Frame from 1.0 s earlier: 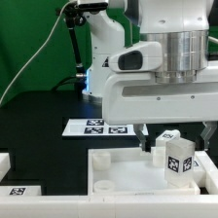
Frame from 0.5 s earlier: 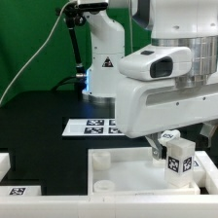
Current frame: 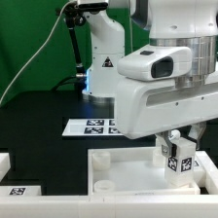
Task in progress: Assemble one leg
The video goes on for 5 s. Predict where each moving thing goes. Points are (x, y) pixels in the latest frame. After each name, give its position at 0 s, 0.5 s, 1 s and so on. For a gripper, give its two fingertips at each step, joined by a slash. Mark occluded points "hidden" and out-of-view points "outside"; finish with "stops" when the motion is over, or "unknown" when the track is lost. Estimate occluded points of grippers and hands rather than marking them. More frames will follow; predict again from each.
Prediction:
gripper: (174, 155)/(188, 151) (172, 154)/(192, 153) (173, 152)/(191, 156) (164, 150)/(201, 155) (158, 154)/(203, 152) (162, 159)/(195, 148) (168, 157)/(186, 150) (169, 156)/(184, 152) (169, 154)/(189, 154) (171, 152)/(188, 157) (161, 150)/(203, 154)

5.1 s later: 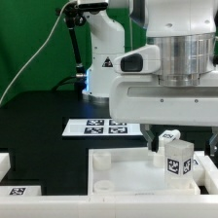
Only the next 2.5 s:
gripper: (159, 151)/(204, 154) (157, 155)/(201, 151) (162, 158)/(196, 148) (171, 156)/(186, 151) (170, 155)/(188, 152) (168, 153)/(188, 155)

